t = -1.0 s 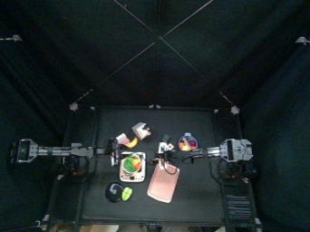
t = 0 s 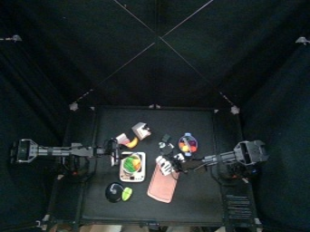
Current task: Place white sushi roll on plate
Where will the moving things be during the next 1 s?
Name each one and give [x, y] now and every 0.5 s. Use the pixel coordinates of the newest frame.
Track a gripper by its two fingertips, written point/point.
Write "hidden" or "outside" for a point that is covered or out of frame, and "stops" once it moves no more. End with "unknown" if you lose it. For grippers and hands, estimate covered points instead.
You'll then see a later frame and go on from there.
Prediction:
robot's left gripper: [132, 148]/[132, 158] [132, 153]/[132, 163] [132, 156]/[131, 165]
robot's right gripper: [161, 168]/[168, 163] [164, 174]/[172, 172] [161, 180]/[169, 179]

